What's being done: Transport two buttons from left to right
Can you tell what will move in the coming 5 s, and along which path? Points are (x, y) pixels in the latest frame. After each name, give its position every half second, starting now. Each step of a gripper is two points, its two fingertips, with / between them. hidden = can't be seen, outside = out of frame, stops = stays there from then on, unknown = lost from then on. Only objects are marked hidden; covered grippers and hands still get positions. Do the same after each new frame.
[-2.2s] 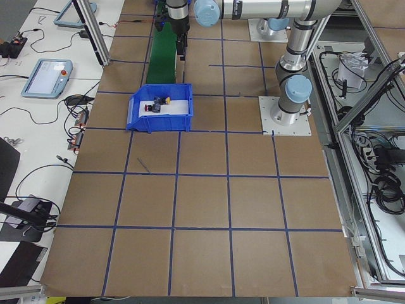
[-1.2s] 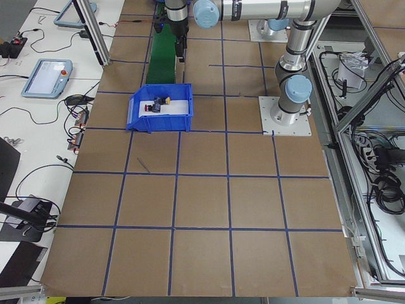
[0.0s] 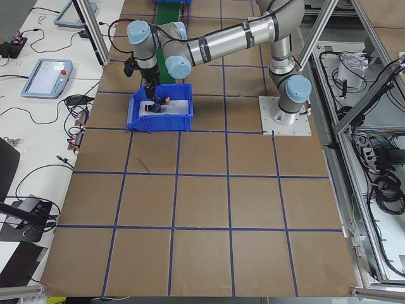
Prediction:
red push button: (153, 108) (153, 108) (153, 108) (153, 108) (153, 108) (152, 107) (151, 105) (151, 102) (156, 83) (157, 67) (155, 61)
robot's left gripper: (154, 101)/(158, 86) (146, 103)/(150, 91) (150, 108)/(152, 98) (152, 112)/(154, 102) (153, 114)/(155, 104) (153, 114)/(155, 105) (153, 112)/(154, 106) (152, 105)/(154, 99) (158, 88)/(159, 82) (159, 67)/(160, 61) (156, 62)/(157, 57)

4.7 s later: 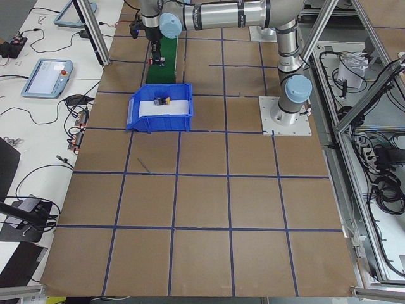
robot's left gripper: (158, 64)/(159, 59) (155, 62)/(155, 57) (153, 63)/(154, 58) (152, 65)/(153, 59) (155, 64)/(155, 59) (155, 66)/(155, 57) (148, 68)/(149, 55) (140, 84)/(144, 71) (137, 95)/(144, 81) (140, 93)/(142, 79) (141, 92)/(143, 77)

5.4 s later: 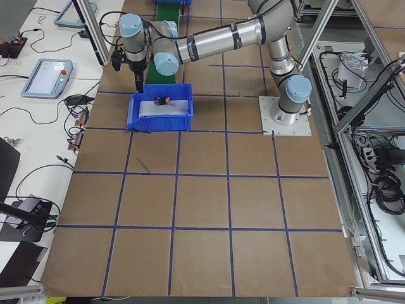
robot's left gripper: (141, 92)/(141, 78) (143, 92)/(138, 78) (143, 92)/(137, 78) (152, 93)/(140, 83) (162, 94)/(146, 87) (164, 96)/(148, 92) (163, 100)/(147, 97) (164, 102)/(148, 100) (166, 102)/(150, 100) (166, 101)/(150, 100) (166, 97)/(150, 97)
robot's right gripper: outside outside outside (180, 1)/outside (177, 6)/outside (172, 14)/(173, 5) (168, 17)/(170, 8) (163, 22)/(165, 14) (157, 30)/(160, 22) (157, 36)/(159, 27) (157, 38)/(159, 29)

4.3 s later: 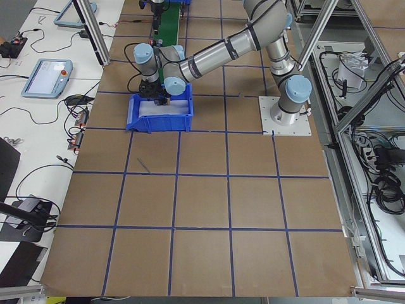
red push button: (156, 42) (157, 41) (157, 40) (157, 38) (157, 30) (158, 22) (158, 18) hidden hidden hidden hidden
yellow push button: (162, 101) (162, 101) (162, 101) (162, 101) (161, 101) (160, 101) (158, 100) (157, 99) (156, 98) (155, 92) (153, 79)
robot's left gripper: (166, 101)/(150, 100) (166, 98)/(150, 98) (166, 98)/(150, 97) (166, 100)/(150, 99) (165, 101)/(149, 100) (164, 101)/(149, 100) (161, 102)/(152, 101) (160, 101)/(152, 100) (158, 100)/(149, 99) (155, 95)/(146, 94) (150, 83)/(141, 80)
robot's right gripper: (157, 34)/(159, 25) (157, 37)/(159, 28) (157, 38)/(159, 30) (157, 40)/(159, 31) (157, 39)/(158, 34) (157, 32)/(158, 28) (162, 6)/(161, 2) outside outside outside outside

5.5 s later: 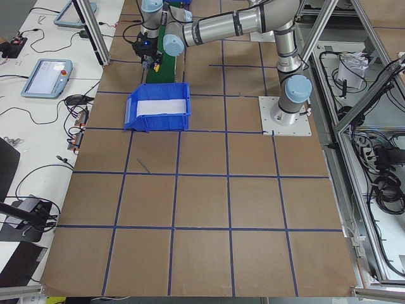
yellow push button: (151, 66) (157, 68) (161, 68) (162, 66) (162, 65) (162, 63) (162, 61) (162, 59) (163, 58) stops
robot's left gripper: (151, 67)/(143, 64) (158, 67)/(151, 64) (159, 68)/(150, 64) (157, 65)/(144, 59) (155, 64)/(140, 55) (158, 62)/(147, 51) (163, 65)/(153, 55) (162, 65)/(156, 56) (164, 64)/(165, 54) (167, 66)/(172, 56) (174, 68)/(178, 56)

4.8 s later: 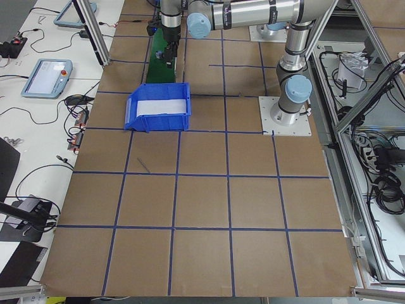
yellow push button: (163, 55) (163, 53) (163, 52) (163, 50) (164, 49) (164, 47) (164, 46) (164, 44) (165, 43) stops
robot's left gripper: (171, 68)/(175, 58) (182, 64)/(186, 51) (186, 63)/(189, 49) stops
robot's right gripper: outside outside outside (176, 4)/outside (172, 8)/outside (166, 10)/(167, 1) (160, 19)/(163, 10) (158, 30)/(160, 21) (155, 34)/(159, 26) (155, 37)/(160, 28) (156, 38)/(160, 30)

